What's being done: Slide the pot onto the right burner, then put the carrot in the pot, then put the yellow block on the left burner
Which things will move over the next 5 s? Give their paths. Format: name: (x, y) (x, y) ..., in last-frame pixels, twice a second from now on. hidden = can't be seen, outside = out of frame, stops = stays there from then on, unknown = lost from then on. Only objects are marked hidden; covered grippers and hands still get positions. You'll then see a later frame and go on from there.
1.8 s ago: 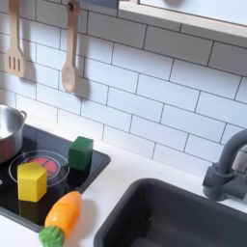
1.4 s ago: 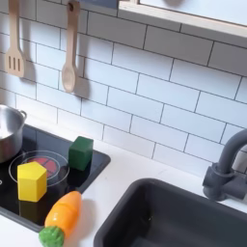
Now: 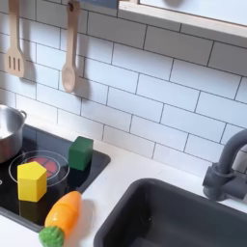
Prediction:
silver metal pot: (8, 133) (8, 133) (8, 133) (8, 133) (8, 133) (8, 133) (8, 134) (9, 136) (10, 138) (11, 141) (16, 145)
gripper: outside outside outside outside outside outside outside outside outside outside (8, 153)

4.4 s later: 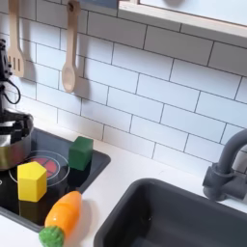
silver metal pot: (10, 140) (15, 144) (21, 148) (22, 148) stops
gripper: outside (7, 153) (18, 157) (20, 159) (20, 159) (20, 159) (19, 149) (20, 144) (21, 135) (21, 127) (19, 137)

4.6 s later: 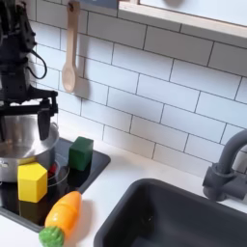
gripper: (21, 128) (19, 141) (29, 160) (37, 172) (50, 182) (52, 190) (48, 195) (52, 202) (51, 205) (54, 210) (56, 214)

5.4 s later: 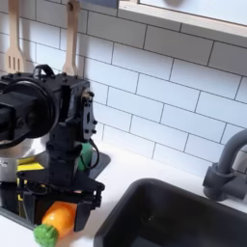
orange toy carrot: (58, 220) (55, 222) (55, 223) (57, 216) (55, 200) (52, 185) (48, 173) (39, 160) (25, 151) (15, 145) (15, 140)
gripper: (56, 217) (55, 220) (55, 221) (58, 214) (58, 195) (53, 181) (50, 171) (40, 157) (27, 148) (16, 143) (10, 141)

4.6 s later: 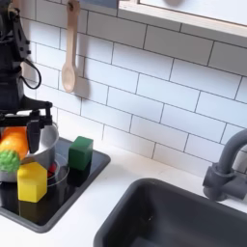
orange toy carrot: (14, 144) (16, 139) (18, 134) (20, 137) (21, 145) (21, 152) (18, 152) (16, 152) stops
gripper: (14, 142) (10, 140) (18, 131) (20, 131) (20, 140) (22, 139) (21, 141) (22, 136) (23, 125) (23, 114) (13, 121)

